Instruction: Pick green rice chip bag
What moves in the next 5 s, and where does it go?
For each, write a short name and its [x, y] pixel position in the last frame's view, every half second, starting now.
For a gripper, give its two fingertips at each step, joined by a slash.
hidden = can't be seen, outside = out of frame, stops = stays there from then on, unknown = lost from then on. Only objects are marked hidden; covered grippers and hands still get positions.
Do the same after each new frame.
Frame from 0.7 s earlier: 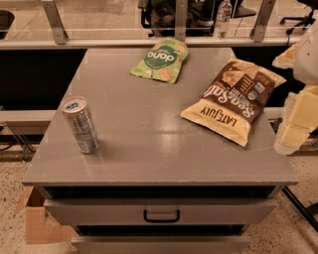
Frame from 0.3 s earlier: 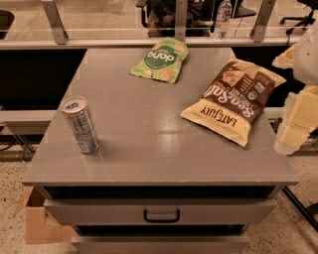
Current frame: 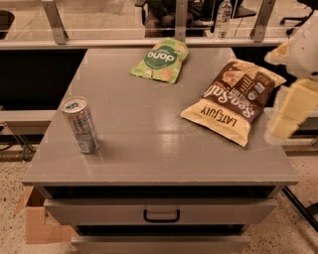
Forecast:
green rice chip bag: [161, 61] [161, 61] [161, 61] [161, 61] [161, 61] [161, 61] [161, 61] [161, 61] [159, 60] [156, 60] [155, 57]
robot gripper: [271, 140]/[266, 59] [227, 110]/[237, 47] [204, 93]/[222, 41] [191, 83]/[214, 38] [178, 73]/[206, 34] [170, 70]/[195, 40] [162, 71]/[185, 45] [153, 73]/[176, 50] [151, 74]/[168, 57] [153, 74]/[161, 65] [157, 65]/[160, 61]

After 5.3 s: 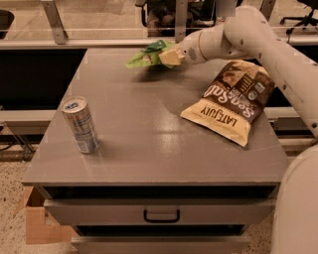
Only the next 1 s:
robot gripper: [160, 58]/[162, 54] [162, 54]/[165, 49] [164, 51]/[167, 44]

